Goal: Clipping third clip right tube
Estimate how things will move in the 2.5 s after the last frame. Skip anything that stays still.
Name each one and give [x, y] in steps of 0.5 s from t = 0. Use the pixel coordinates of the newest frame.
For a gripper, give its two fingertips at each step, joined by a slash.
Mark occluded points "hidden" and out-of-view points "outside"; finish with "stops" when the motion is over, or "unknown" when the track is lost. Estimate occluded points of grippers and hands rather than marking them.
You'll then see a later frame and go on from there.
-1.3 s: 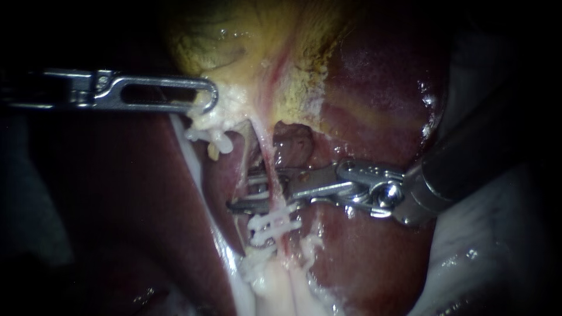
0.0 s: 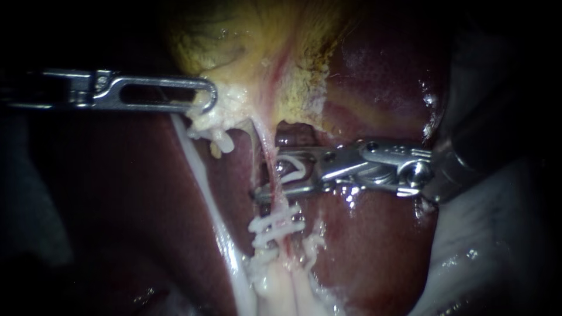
white surgical clip: [281, 173] [309, 162] [300, 169] [285, 176] [269, 183] [260, 187]
right gripper: [263, 154]/[251, 197] [286, 140]/[278, 187] [277, 150]/[270, 195] [258, 158]/[254, 202] [240, 166]/[237, 209] [229, 170]/[227, 213]

